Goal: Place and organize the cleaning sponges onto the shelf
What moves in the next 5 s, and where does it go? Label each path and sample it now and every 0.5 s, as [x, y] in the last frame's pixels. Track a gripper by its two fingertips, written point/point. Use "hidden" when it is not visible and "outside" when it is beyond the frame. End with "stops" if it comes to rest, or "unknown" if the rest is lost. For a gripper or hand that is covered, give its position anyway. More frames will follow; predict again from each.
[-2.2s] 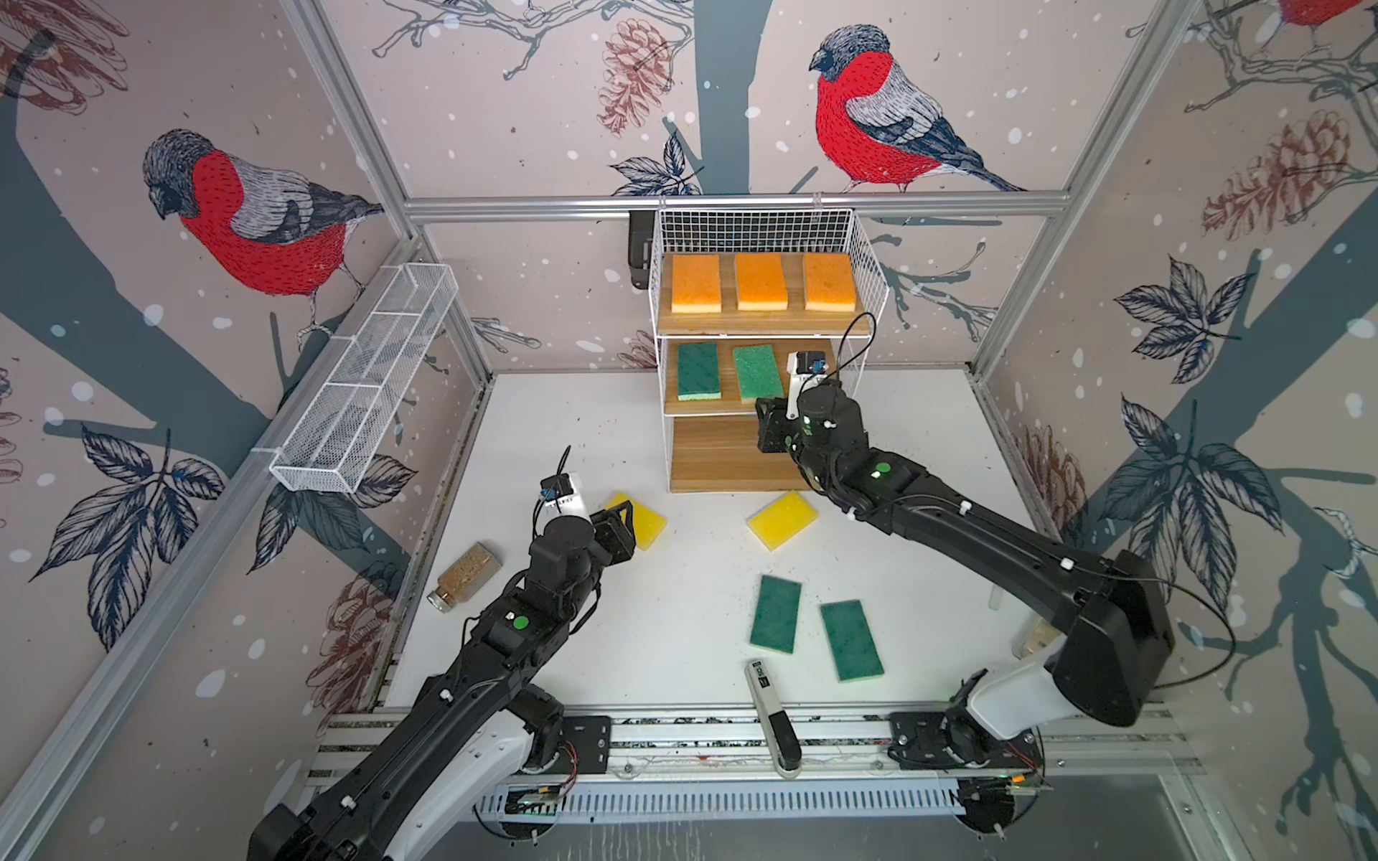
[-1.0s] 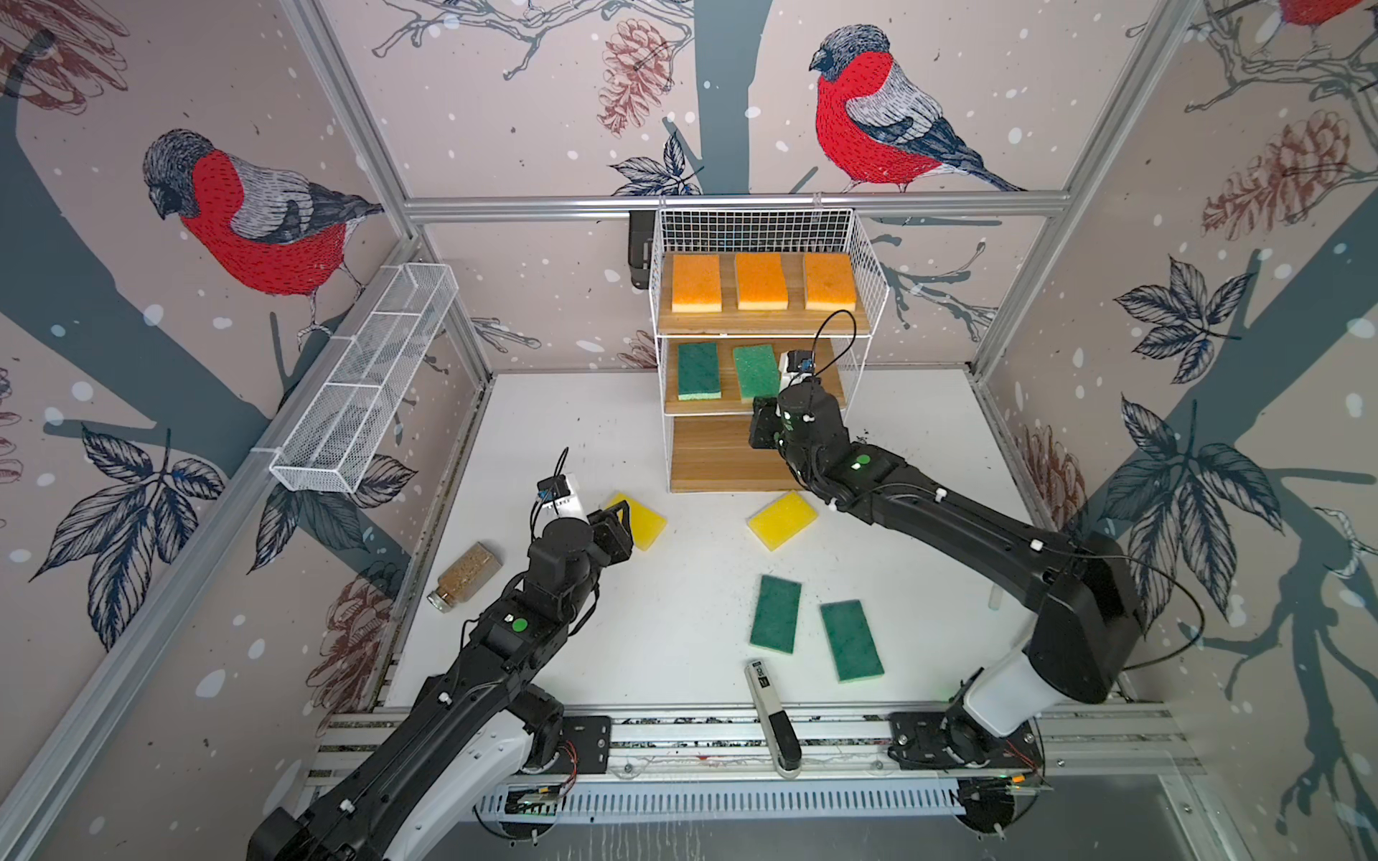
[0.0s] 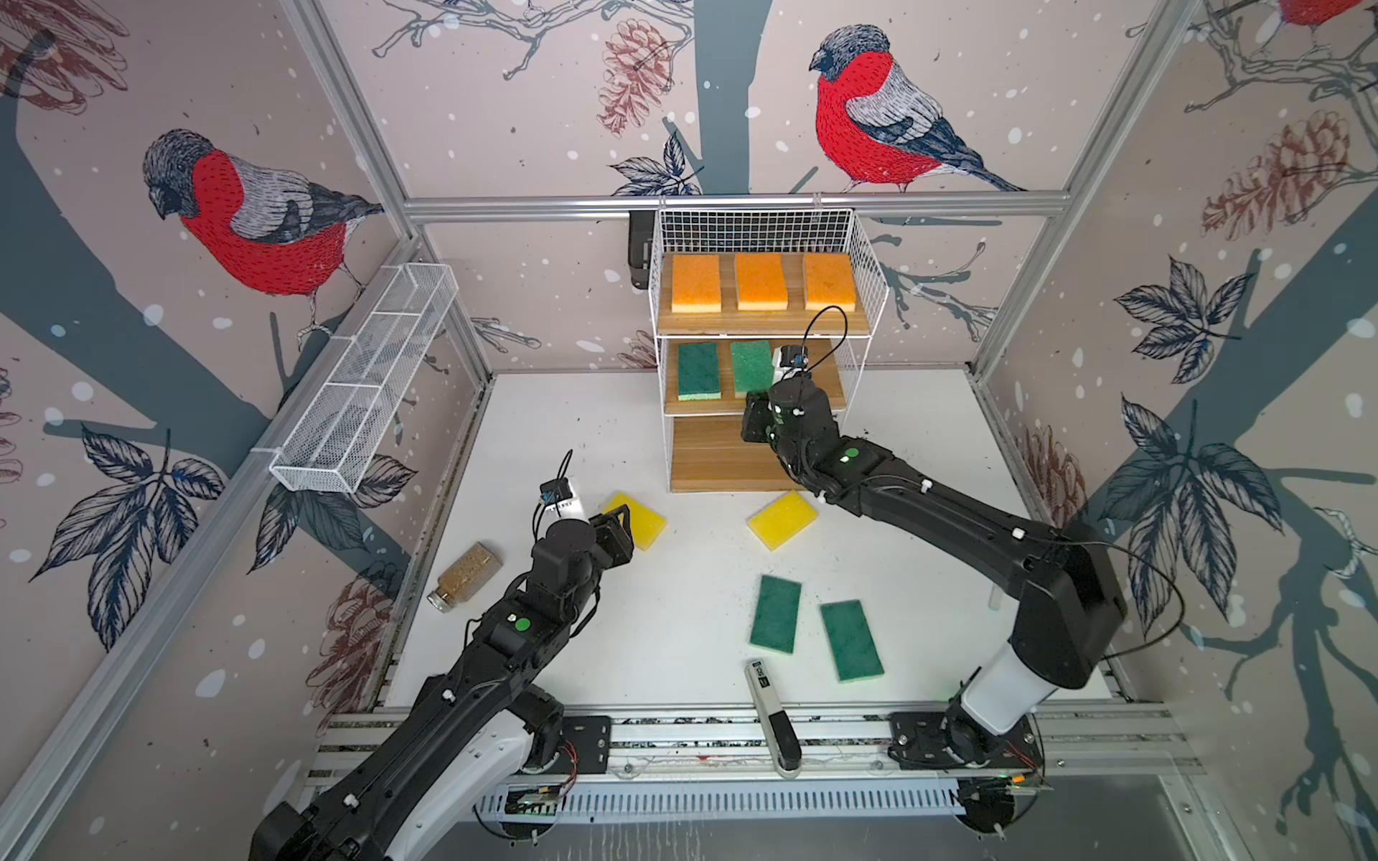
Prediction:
robot's right gripper: [746, 395]/[762, 396] [743, 395]/[758, 395] [739, 404]/[757, 405] [777, 425]/[813, 427] [823, 481]/[873, 488] [827, 517]/[875, 530] [832, 580]/[882, 594] [830, 629]/[885, 643] [830, 654]/[886, 667] [824, 655]/[880, 662] [825, 660]/[874, 663]

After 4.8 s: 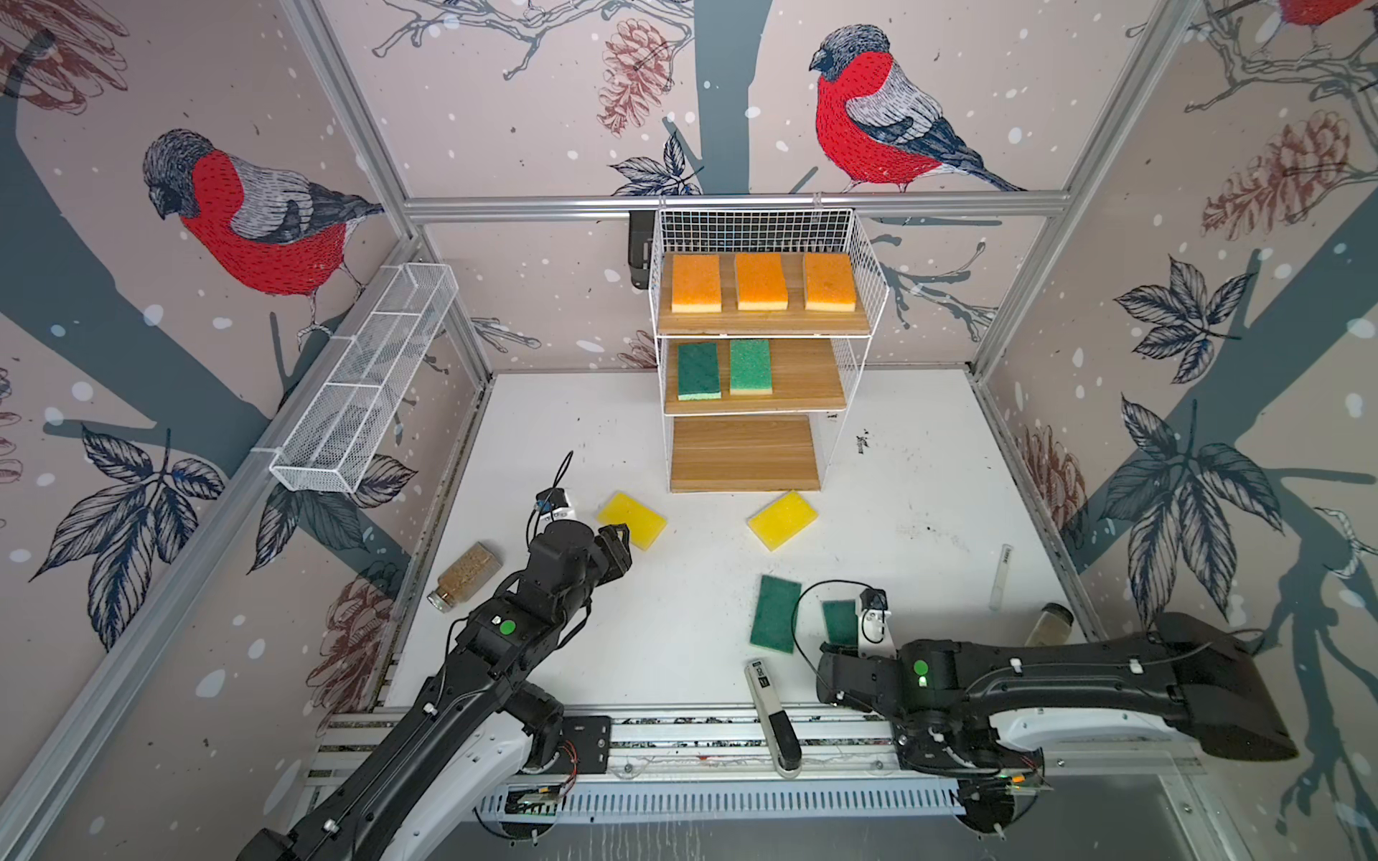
dark green sponge: [846, 637] [846, 635] [848, 631] [848, 631] [850, 634] [849, 634] [851, 633] [847, 603] [828, 526] [810, 449] [797, 398]
robot's left gripper: [598, 539]/[626, 528] [597, 540]/[625, 528] [597, 540]/[625, 528] [596, 540]/[623, 528] [592, 542]/[620, 530] [592, 543]/[619, 531] [592, 544]/[620, 532] [593, 542]/[621, 530] [589, 538]/[618, 526] [588, 524]/[619, 513] [586, 507]/[618, 498]
robot's right gripper: [827, 659]/[877, 663] [825, 658]/[874, 660] [837, 655]/[874, 657] [833, 651]/[874, 654] [832, 657]/[877, 658] [832, 660]/[879, 663] [839, 661]/[882, 664] [831, 642]/[873, 646] [820, 554]/[863, 557] [797, 471]/[840, 469] [781, 432]/[823, 430]

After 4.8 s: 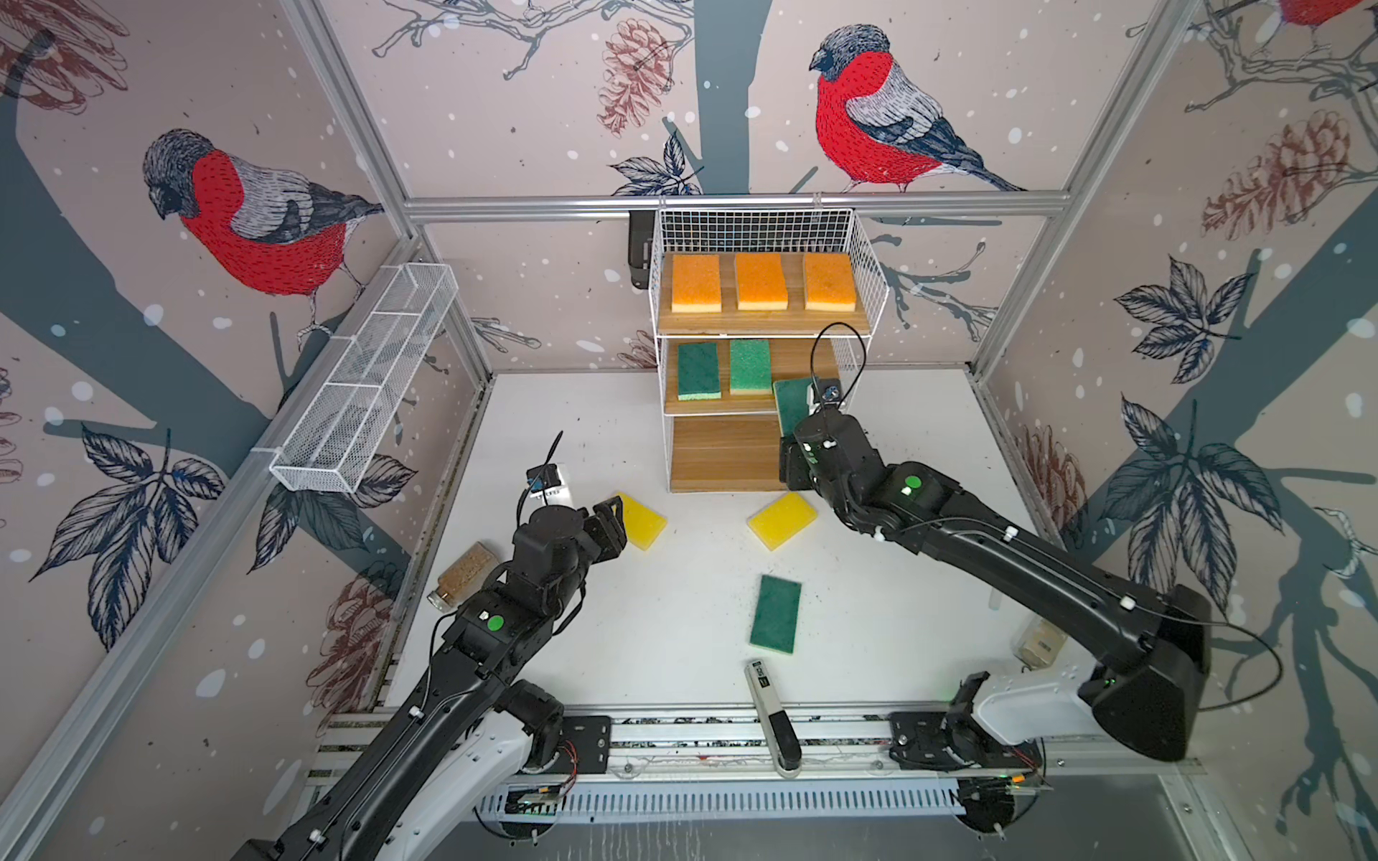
dark green sponge: [797, 407] [799, 381] [807, 366] [806, 364] [805, 364] [805, 364] [805, 377] stops
robot's right gripper: [783, 442]/[826, 439] [783, 416]/[825, 416] [791, 394]/[832, 396] [788, 390]/[829, 392] [787, 388]/[829, 390] [784, 391]/[827, 394] [787, 389]/[833, 392] [791, 386]/[842, 390] [812, 425]/[842, 427] [825, 420]/[831, 421] [816, 415]/[818, 416]

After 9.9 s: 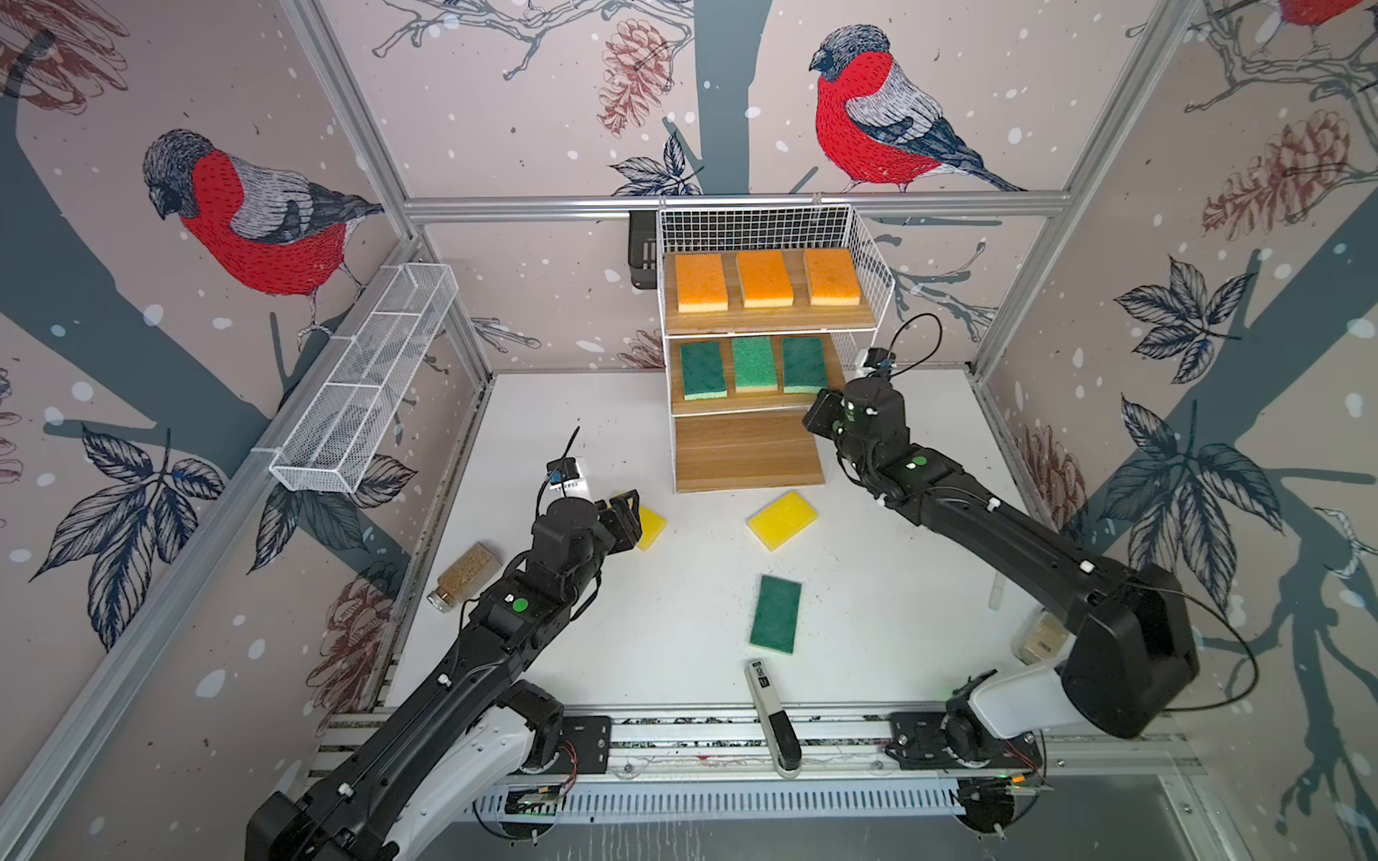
robot's left gripper: [606, 502]/[636, 494] [606, 501]/[635, 493] [606, 503]/[636, 495] [608, 504]/[637, 496] [609, 503]/[639, 495] [608, 500]/[638, 491] [596, 520]/[636, 507] [591, 551]/[635, 530] [614, 550]/[658, 529] [624, 536]/[666, 513] [626, 536]/[667, 513]
robot's right gripper: [819, 392]/[822, 393] [819, 390]/[822, 392] [823, 389]/[826, 391] [823, 387]/[826, 389] [822, 387]/[826, 389] [826, 390]/[839, 396] [827, 417]/[860, 429] [857, 459]/[901, 473] [863, 478]/[908, 494] [871, 478]/[918, 496] [875, 479]/[923, 497]

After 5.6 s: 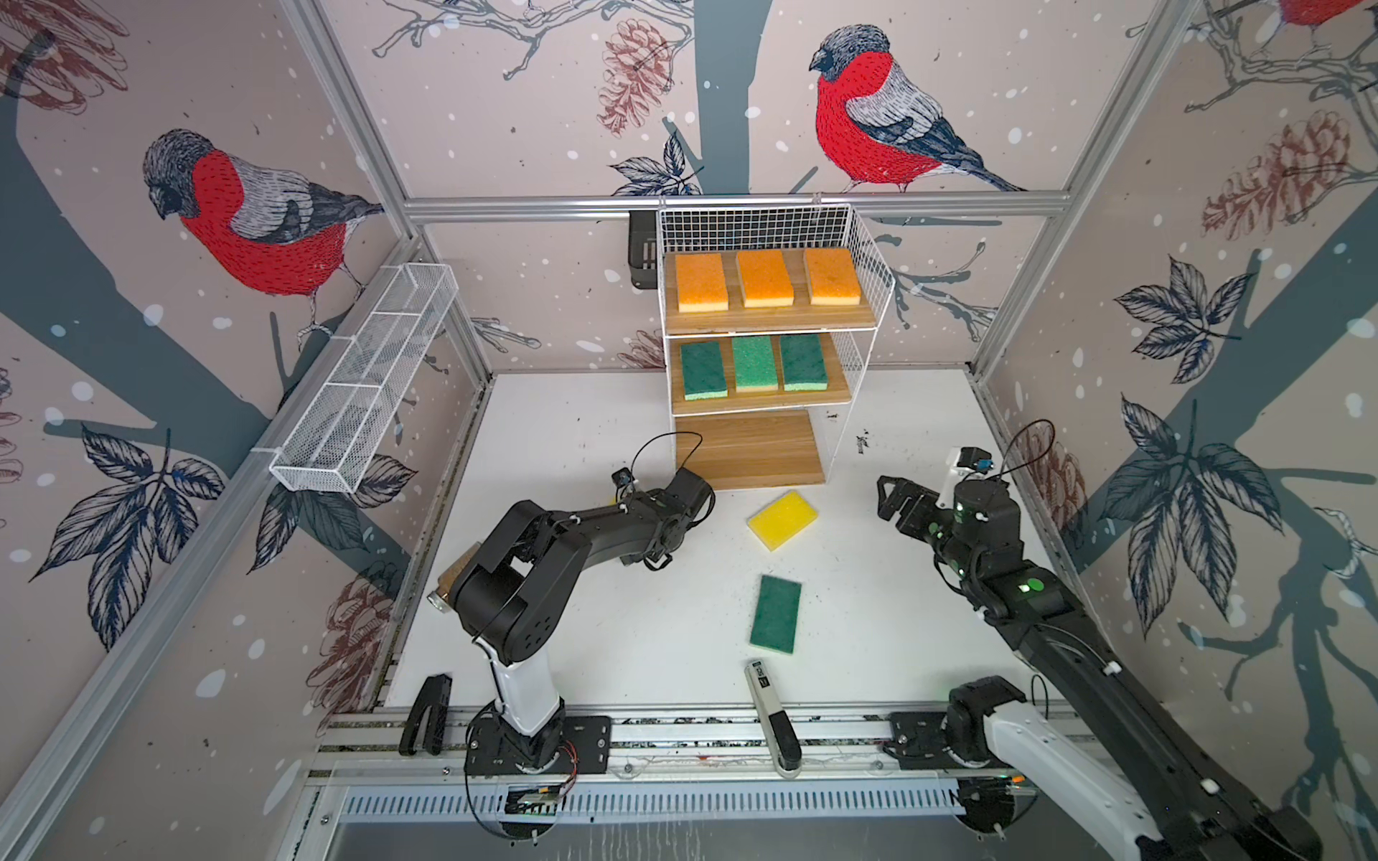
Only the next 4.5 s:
yellow sponge: [633, 519] [631, 519] [627, 519] [628, 523] [661, 523] [700, 493] [711, 472] [707, 459] [699, 453] [699, 449]
robot's left gripper: [624, 541]/[663, 518] [612, 555]/[652, 535] [614, 546]/[650, 529] [614, 552]/[646, 539] [645, 552]/[676, 549] [700, 510]/[731, 512] [704, 490]/[734, 491] [706, 476]/[735, 478] [690, 475]/[719, 476] [691, 469]/[721, 471]
robot's right gripper: [881, 480]/[928, 499] [877, 483]/[924, 501] [877, 483]/[923, 501] [877, 485]/[921, 503] [881, 495]/[925, 514] [881, 503]/[923, 521] [876, 511]/[916, 528] [872, 515]/[911, 532] [867, 519]/[906, 537] [861, 518]/[898, 536]

